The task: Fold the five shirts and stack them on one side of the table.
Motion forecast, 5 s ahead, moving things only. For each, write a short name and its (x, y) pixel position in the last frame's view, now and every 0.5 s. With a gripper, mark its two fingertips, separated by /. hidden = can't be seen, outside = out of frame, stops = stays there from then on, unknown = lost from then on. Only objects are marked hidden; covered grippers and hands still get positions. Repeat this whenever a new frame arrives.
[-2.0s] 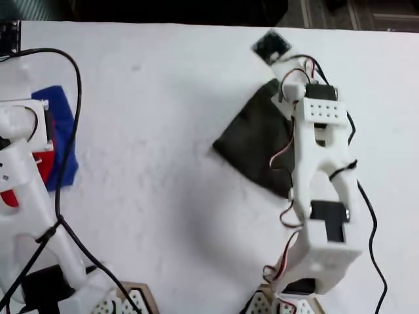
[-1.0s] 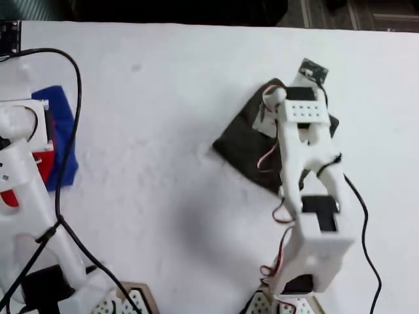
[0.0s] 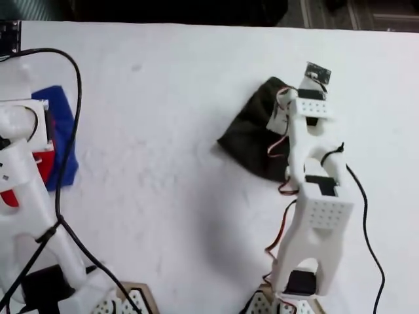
dark green folded shirt: (278, 132) (348, 138) (385, 145) (396, 152) (397, 155) stops
red shirt: (13, 164) (13, 164) (13, 164) (13, 164) (13, 164) (13, 164) (13, 164) (13, 164) (13, 164) (13, 162) (13, 148)
left gripper: (51, 135)/(31, 135) (51, 135)/(31, 135) (51, 135)/(31, 135) (51, 135)/(31, 135) (51, 135)/(31, 135) (51, 135)/(31, 135) (28, 162)/(7, 156) outside outside outside outside
right gripper: (287, 132)/(297, 135) (350, 137)/(359, 138) (383, 145)/(392, 145) (390, 152)/(401, 152) (378, 156)/(397, 156) (370, 176)/(389, 178) (379, 162)/(401, 162) (364, 181)/(386, 181) (356, 185)/(379, 184) stops

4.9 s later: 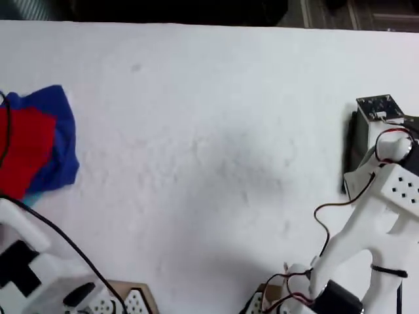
red shirt: (10, 156) (21, 116) (167, 130) (185, 162) (183, 164) (182, 166) (180, 167) (179, 164) (166, 125) (162, 84) (198, 118)
left gripper: outside (18, 92)/(9, 89) (134, 105)/(126, 98) (178, 131)/(166, 122) (125, 126)/(110, 119) (71, 121)/(53, 117) (30, 118)/(9, 116) (35, 126)/(14, 125) (39, 137)/(18, 134) (42, 147)/(20, 143) (45, 153)/(22, 149)
right gripper: (355, 184)/(379, 183) (356, 184)/(380, 183) (356, 184)/(380, 183) (356, 184)/(380, 183) (302, 166)/(325, 160) (247, 147)/(269, 138) (200, 131)/(220, 120) (181, 128)/(194, 120) (161, 86)/(170, 80) (173, 46)/(183, 41) (240, 97)/(250, 93)

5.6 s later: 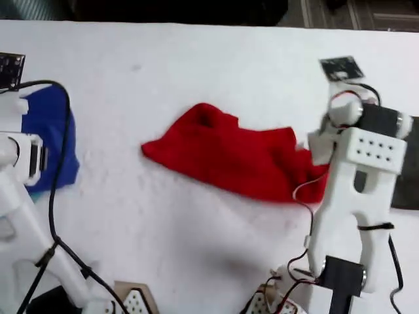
red shirt: (242, 159) (246, 162) (250, 165) (252, 167) (252, 167) (254, 164) (255, 164) (253, 167) (252, 170) (247, 170) (242, 173)
left gripper: (48, 160)/(25, 155) (51, 160)/(28, 155) (54, 160)/(30, 155) (56, 160)/(31, 155) (56, 160)/(31, 155) (78, 159)/(49, 150) (129, 156)/(98, 144) (187, 152)/(160, 138) (245, 148)/(222, 132) (225, 150)/(213, 141) (208, 165)/(197, 156)
right gripper: (321, 158)/(330, 156) (322, 154)/(337, 154) (324, 151)/(344, 151) (324, 153)/(346, 155) (325, 156)/(339, 157) (346, 144)/(355, 145) (359, 145)/(367, 146) (358, 160)/(366, 161) (357, 175)/(365, 176) stops

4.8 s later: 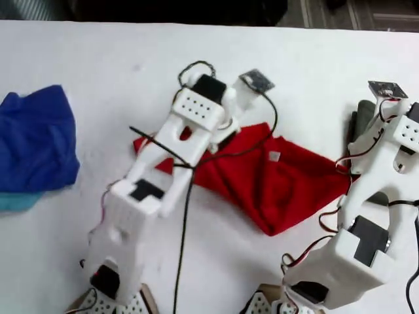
red shirt: (244, 170) (241, 179) (240, 181) (239, 179) (239, 167) (237, 162) (236, 166) (234, 167) (234, 167) (234, 167) (235, 163)
left gripper: (213, 152)/(207, 147) (215, 179)/(190, 158) (227, 164)/(203, 145) (228, 154)/(218, 146) (225, 141)/(217, 135) (209, 130)/(202, 125) (212, 145)/(190, 129) (198, 151)/(174, 132) (200, 150)/(177, 133) (201, 154)/(188, 141) (190, 145)/(179, 136)

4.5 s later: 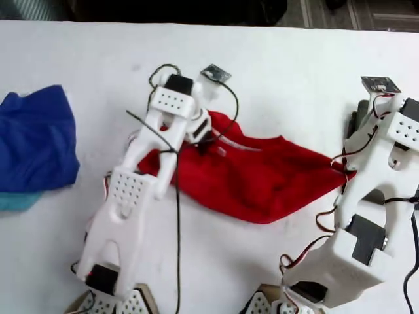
red shirt: (234, 167) (235, 163) (236, 159) (226, 133) (245, 123) (259, 135) (261, 172) (247, 182) (232, 182) (220, 172) (210, 144)
left gripper: (201, 154)/(188, 141) (190, 145)/(179, 136) (178, 135)/(170, 130) (118, 114)/(108, 111) (101, 97)/(90, 95) (81, 108)/(70, 100) (57, 145)/(45, 135) (65, 154)/(53, 145) (82, 149)/(73, 142) (105, 119)/(98, 111) (115, 83)/(108, 76)
right gripper: (354, 171)/(361, 172) (357, 170)/(366, 171) (361, 169)/(370, 169) (369, 128)/(379, 128) (383, 61)/(396, 61) (412, 33)/(415, 35) (418, 115)/(418, 118) (409, 94)/(417, 96) (380, 51)/(394, 49) (300, 38)/(311, 36) (285, 9)/(296, 7)

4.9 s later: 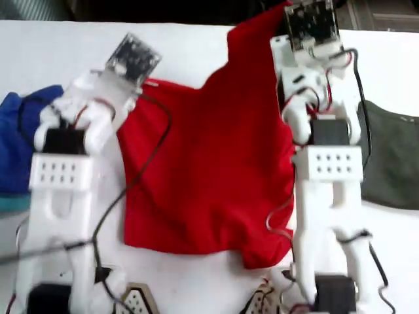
red shirt: (213, 149) (200, 121) (201, 95) (219, 84) (234, 124) (241, 194) (236, 185) (221, 154) (208, 146) (201, 143) (194, 123)
left gripper: (116, 90)/(109, 84) (111, 53)/(103, 47) (87, 20)/(77, 15) (41, 8)/(28, 4) (10, 46)/(2, 41) (19, 134)/(11, 125) (54, 143)/(43, 133) (76, 103)/(67, 95) (88, 83)/(79, 75) (101, 72)/(92, 63) (102, 44)/(92, 36)
right gripper: (286, 10)/(297, 8) (280, 4)/(291, 3) (311, 0)/(324, 0) (362, 0)/(378, 0) outside (418, 183)/(418, 183) (391, 100)/(403, 98) (337, 26)/(353, 21) (297, 10)/(309, 5) (269, 2)/(280, 1) (263, 0)/(273, 0)

